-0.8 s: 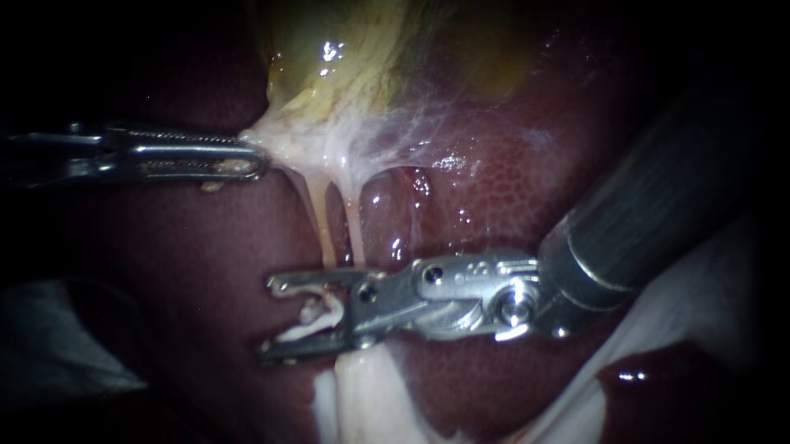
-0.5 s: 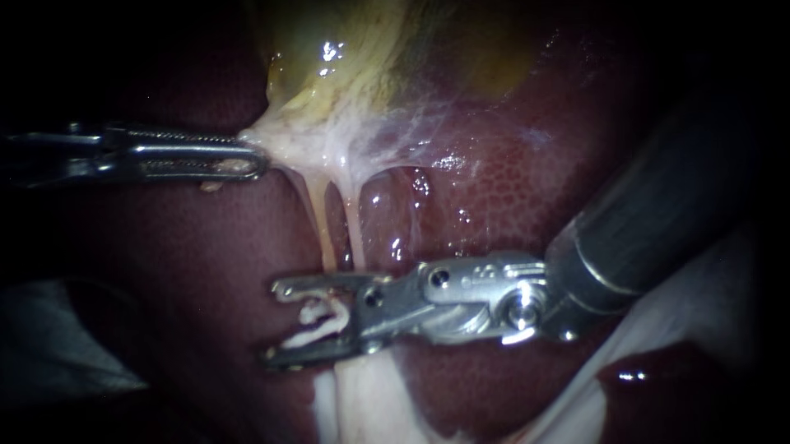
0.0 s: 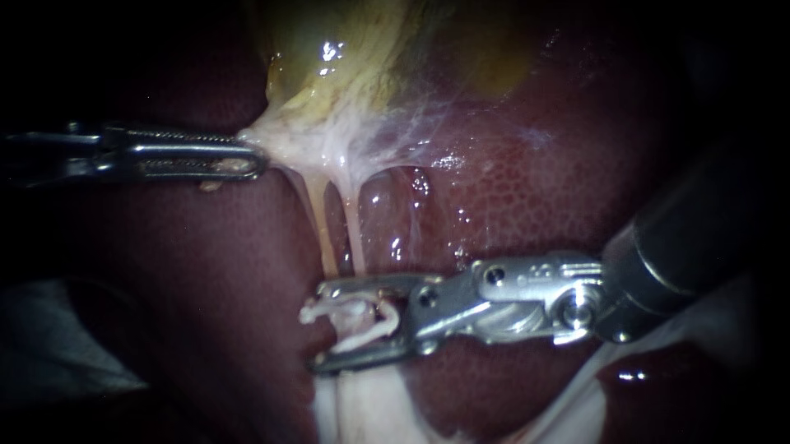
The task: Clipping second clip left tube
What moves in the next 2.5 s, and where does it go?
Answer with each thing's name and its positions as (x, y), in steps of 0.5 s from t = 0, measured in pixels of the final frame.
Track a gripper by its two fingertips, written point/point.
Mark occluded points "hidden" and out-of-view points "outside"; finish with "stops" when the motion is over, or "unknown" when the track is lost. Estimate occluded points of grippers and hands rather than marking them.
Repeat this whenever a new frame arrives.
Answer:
white open surgical clip: (367, 319) (379, 297) (366, 297) (351, 300) (329, 321) (307, 342)
white closed surgical clip: (331, 308) (331, 308) (329, 310) (324, 313) (311, 326) (298, 338)
yellowish tissue tube: (325, 245) (325, 245) (324, 246) (322, 248) (313, 255) (304, 263)
right gripper: (320, 290)/(310, 365) (337, 273)/(327, 339) (325, 272)/(315, 334) (311, 276)/(302, 335) (285, 297)/(279, 359) (259, 318)/(257, 382)

